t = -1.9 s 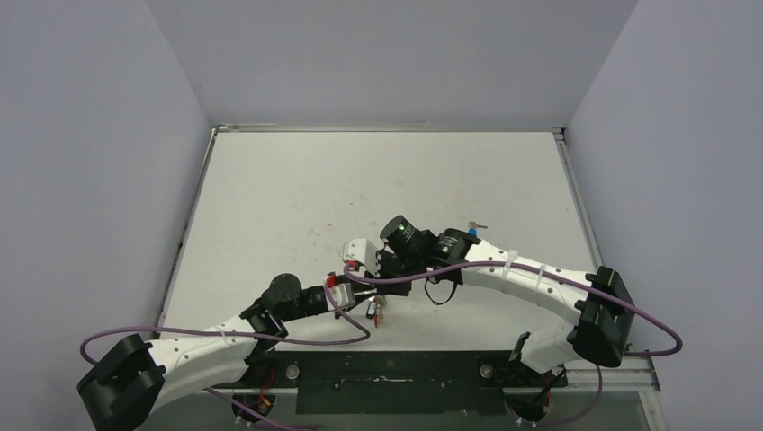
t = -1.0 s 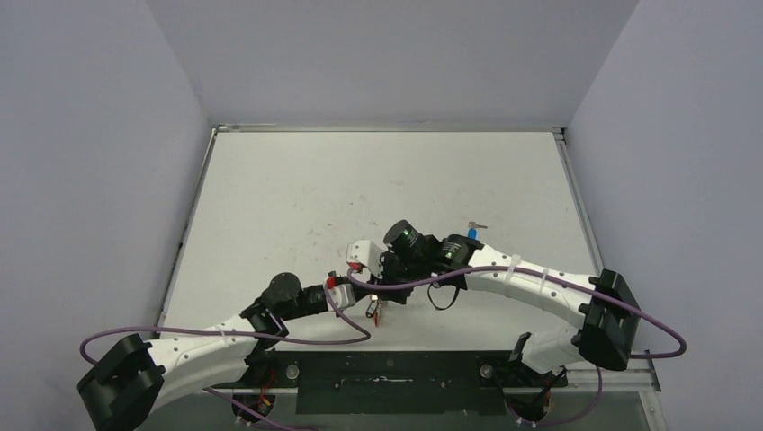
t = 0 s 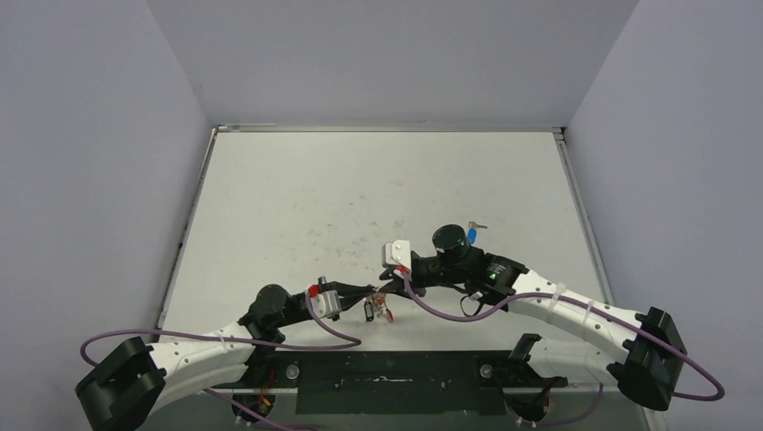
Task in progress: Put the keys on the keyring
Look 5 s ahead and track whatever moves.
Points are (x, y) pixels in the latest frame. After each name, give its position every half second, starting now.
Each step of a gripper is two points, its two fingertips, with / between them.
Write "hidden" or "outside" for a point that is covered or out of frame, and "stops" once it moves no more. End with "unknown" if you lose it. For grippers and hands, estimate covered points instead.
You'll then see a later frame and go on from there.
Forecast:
large metal keyring with red grip: (381, 306) (381, 306) (383, 306) (384, 307) (385, 308) (388, 309) (393, 309) stops
robot's right gripper: (379, 289)/(379, 278) (376, 289)/(376, 281) (376, 289)/(376, 286) (380, 290)/(380, 287) (379, 291)/(379, 289) (376, 293)/(376, 291) stops

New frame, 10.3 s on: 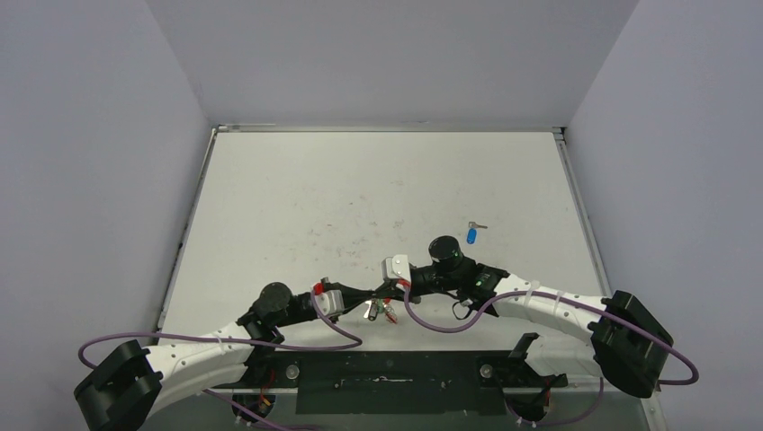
large metal keyring with red grip: (385, 307) (386, 309) (387, 311) (392, 313) (391, 313) (381, 308) (372, 303) (370, 304) (369, 306) (366, 306) (378, 298)
key with red tag: (386, 301) (387, 301) (388, 302) (389, 304) (388, 303) (381, 300) (374, 296) (372, 297) (370, 299) (368, 302) (379, 299)
key with black tag: (373, 311) (372, 311) (371, 311) (372, 312) (371, 312) (365, 310) (359, 308) (358, 309) (356, 309) (355, 310) (363, 306)
robot's left gripper: (375, 292)/(375, 295) (370, 285)/(373, 296) (368, 287)/(370, 295) (370, 291)/(371, 296) (371, 291)/(371, 294) (365, 285)/(366, 288) (366, 284)/(367, 287) (366, 284)/(367, 287) (367, 286)/(368, 288) (367, 285)/(368, 288) (362, 279)/(366, 291)
robot's right gripper: (375, 295)/(375, 293) (379, 290)/(379, 287) (378, 295)/(378, 292) (374, 299)/(374, 296) (373, 299)/(373, 288) (380, 292)/(380, 274) (371, 285)/(371, 277) (370, 283)/(370, 280) (371, 287)/(370, 278) (369, 286)/(368, 284) (374, 280)/(374, 277)

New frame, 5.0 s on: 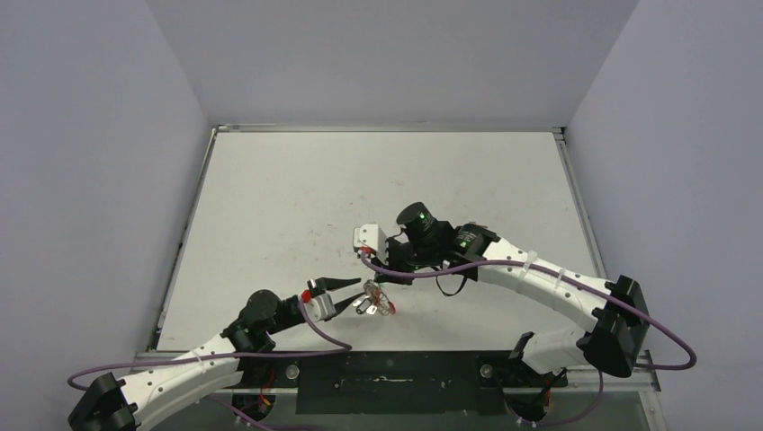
robot's left gripper: (361, 279)/(365, 290) (361, 282)/(365, 292) (355, 288)/(360, 297) (346, 295)/(352, 300) (346, 298)/(353, 303) (348, 294)/(357, 299) (354, 295)/(360, 298) stops
robot's right gripper: (375, 280)/(375, 278) (372, 288)/(372, 286) (363, 293)/(364, 291) (369, 302)/(369, 300) (365, 295)/(366, 294) (365, 296)/(366, 294) (366, 296)/(366, 295) (366, 296)/(367, 294) (364, 297)/(365, 295) (374, 300)/(381, 287) (366, 295)/(366, 294)

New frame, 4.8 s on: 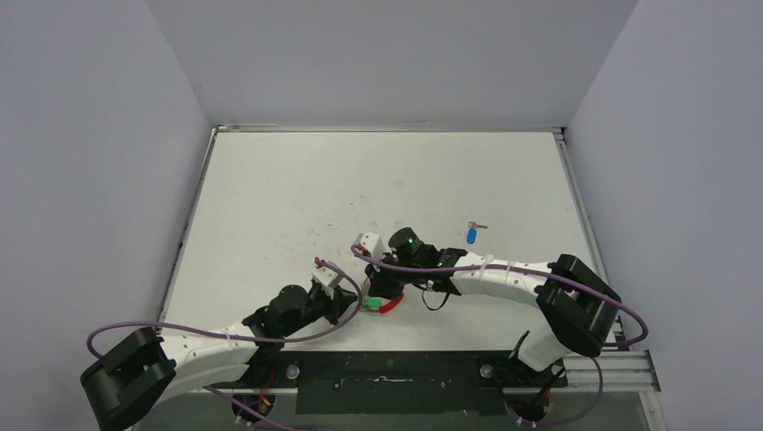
robot's left gripper: (355, 294)/(357, 295) (355, 296)/(356, 297) (355, 295)/(356, 297) (355, 293)/(357, 294) (357, 290)/(358, 291) (348, 284)/(363, 299) (340, 277)/(357, 285) (345, 283)/(359, 288) (360, 275)/(365, 277) (365, 265)/(369, 268) (346, 261)/(358, 268)
robot's right gripper: (369, 294)/(370, 292) (363, 299)/(363, 297) (360, 298)/(361, 295) (365, 303)/(366, 297) (379, 287)/(389, 259) (405, 257)/(434, 238) (404, 268)/(432, 256) (396, 276)/(408, 272) (390, 287)/(394, 286) (385, 307)/(390, 306) (400, 259)/(416, 255)

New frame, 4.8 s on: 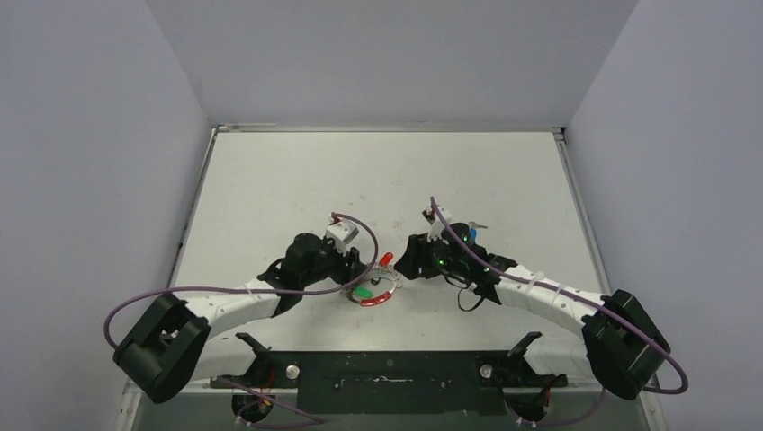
key with red tag: (386, 260) (386, 260) (387, 259) hidden (391, 286) (388, 288) hidden hidden hidden hidden (396, 285)
robot's left gripper: (354, 257)/(366, 266) (333, 292)/(344, 293) (338, 288)/(344, 288) (344, 270)/(347, 271) (341, 259)/(353, 265) (337, 272)/(348, 279) (337, 280)/(348, 285) stops
robot's right gripper: (395, 267)/(411, 263) (397, 274)/(407, 271) (390, 282)/(393, 280) (378, 312)/(383, 310) (383, 285)/(394, 275) (384, 283)/(391, 274) (379, 289)/(381, 285) (372, 292)/(376, 285) (379, 288)/(382, 284) (380, 289)/(381, 287) (382, 275)/(384, 274)

